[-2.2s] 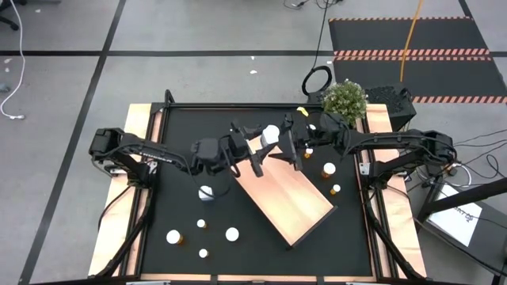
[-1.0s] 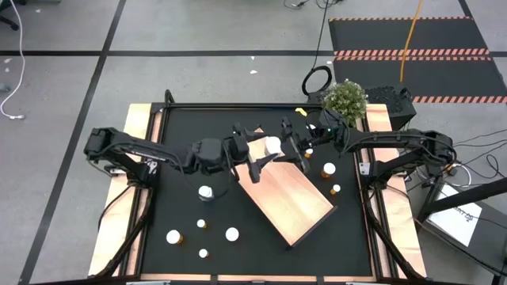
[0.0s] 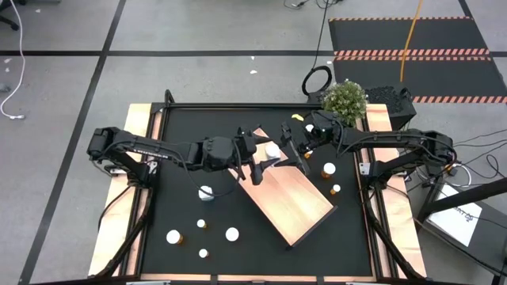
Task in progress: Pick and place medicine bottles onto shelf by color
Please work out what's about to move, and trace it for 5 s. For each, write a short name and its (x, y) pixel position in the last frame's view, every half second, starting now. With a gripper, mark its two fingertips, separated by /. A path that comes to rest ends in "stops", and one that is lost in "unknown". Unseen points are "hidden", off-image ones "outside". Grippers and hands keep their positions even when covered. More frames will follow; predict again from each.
white medicine bottle: (273, 154) (273, 154) (270, 150) (266, 146) (264, 142) stops
left gripper: (273, 139)/(280, 159) (273, 142)/(279, 156) (270, 140)/(277, 153) (266, 136)/(272, 149) (262, 133)/(269, 144) (260, 131)/(267, 141) (260, 131)/(267, 142) (259, 130)/(267, 142) (257, 130)/(267, 142) (230, 150)/(238, 157) (208, 173)/(215, 193)
right gripper: (270, 148)/(273, 165) (270, 147)/(273, 165) (273, 142)/(276, 161) (288, 133)/(292, 154) (296, 129)/(301, 151) stops

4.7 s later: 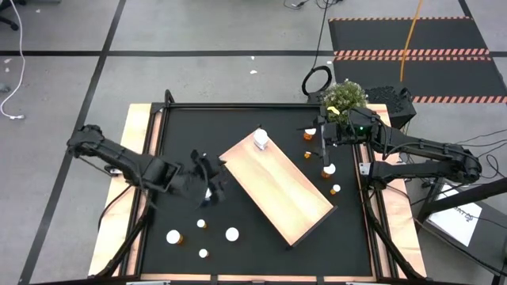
left gripper: (219, 158)/(226, 163) (205, 175)/(216, 195) (200, 181)/(217, 198) (200, 184)/(217, 198) (199, 186)/(217, 198) (199, 187)/(216, 195) (198, 183)/(217, 193) (198, 176)/(216, 192) (207, 175)/(217, 191) stops
right gripper: (295, 129)/(301, 151) (302, 126)/(306, 151) (314, 121)/(314, 152) (315, 121)/(315, 152) (316, 121)/(316, 151) (317, 121)/(317, 151) (314, 121)/(316, 151) (305, 123)/(311, 152) (298, 126)/(305, 151) (297, 130)/(302, 151) (297, 131)/(301, 151)

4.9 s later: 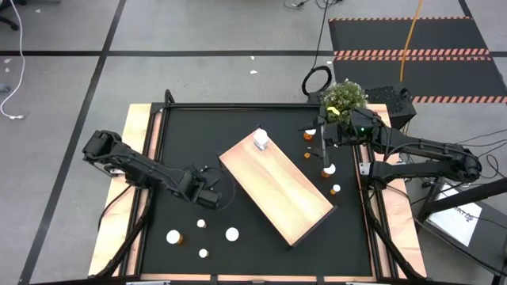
white medicine bottle: hidden (208, 189) (207, 189) (202, 184) hidden hidden hidden (194, 183) (196, 183) (202, 184) (212, 187)
left gripper: (208, 177)/(217, 192) (206, 178)/(215, 192) (200, 178)/(211, 196) (198, 177)/(211, 188) (203, 175)/(212, 188) (204, 173)/(212, 187) (198, 173)/(207, 185) (193, 175)/(200, 186) (193, 175)/(201, 187) (198, 176)/(206, 188) (207, 180)/(213, 192)
right gripper: (297, 131)/(301, 151) (297, 131)/(301, 151) (297, 131)/(301, 151) (297, 131)/(301, 151) (297, 131)/(301, 151) (297, 131)/(301, 151) (297, 131)/(301, 151) (297, 131)/(301, 151) (297, 131)/(301, 151) (293, 132)/(296, 152) (273, 143)/(269, 163)

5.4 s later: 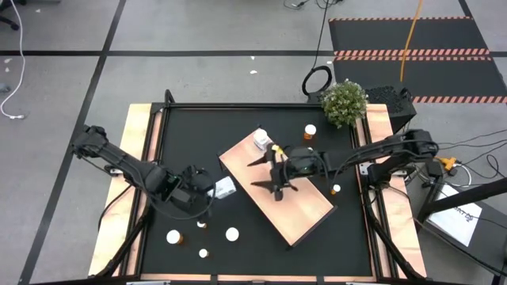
white medicine bottle: (221, 189) (230, 181) (234, 174) (238, 166) (243, 169) (246, 171) (250, 169) (260, 166) (275, 164) (287, 166) (290, 170)
left gripper: (213, 183)/(218, 196) (222, 176)/(227, 189) (226, 168)/(231, 182) (231, 161)/(234, 174) (235, 163)/(239, 177) (239, 165)/(242, 179) (240, 164)/(244, 182) (249, 161)/(253, 184) (266, 154)/(272, 179) (282, 155)/(289, 181) (286, 159)/(292, 187)
right gripper: (247, 165)/(250, 184) (242, 172)/(246, 188) (244, 162)/(246, 182) (247, 151)/(247, 176) (248, 156)/(250, 178) (249, 160)/(252, 179) (252, 160)/(255, 177) (262, 157)/(265, 174) (277, 154)/(280, 173) (288, 156)/(291, 175) (289, 160)/(293, 179)

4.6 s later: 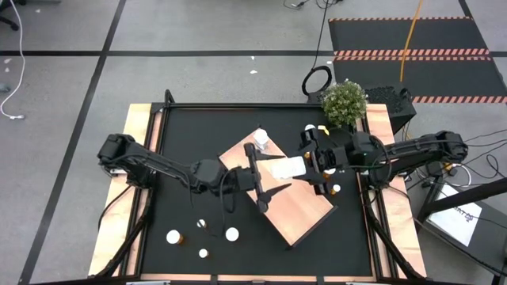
white medicine bottle: (288, 168) (290, 170) (291, 170) (291, 169) (281, 163) (255, 152) (242, 150) stops
left gripper: (285, 157)/(292, 184) (286, 160)/(292, 188) (288, 159)/(292, 181) (288, 159)/(292, 179) (279, 152)/(285, 172) (253, 142)/(263, 159) (236, 145)/(249, 153) (237, 146)/(250, 155) (238, 146)/(251, 156) (236, 145)/(250, 156) (231, 140)/(246, 153)
right gripper: (288, 158)/(292, 177) (290, 160)/(294, 179) (290, 160)/(294, 179) (290, 159)/(294, 179) (296, 148)/(299, 178) (314, 127)/(311, 159) (318, 122)/(310, 154) stops

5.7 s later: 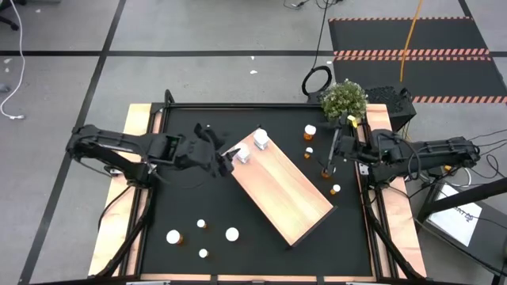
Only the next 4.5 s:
left gripper: (225, 134)/(240, 148) (216, 128)/(229, 153) (215, 128)/(226, 150) (217, 127)/(227, 148) stops
right gripper: (318, 123)/(311, 155) (319, 124)/(313, 155) (309, 127)/(307, 148) (301, 130)/(305, 148) (301, 132)/(306, 149) (303, 134)/(308, 149) (302, 134)/(309, 147) (301, 133)/(308, 145) stops

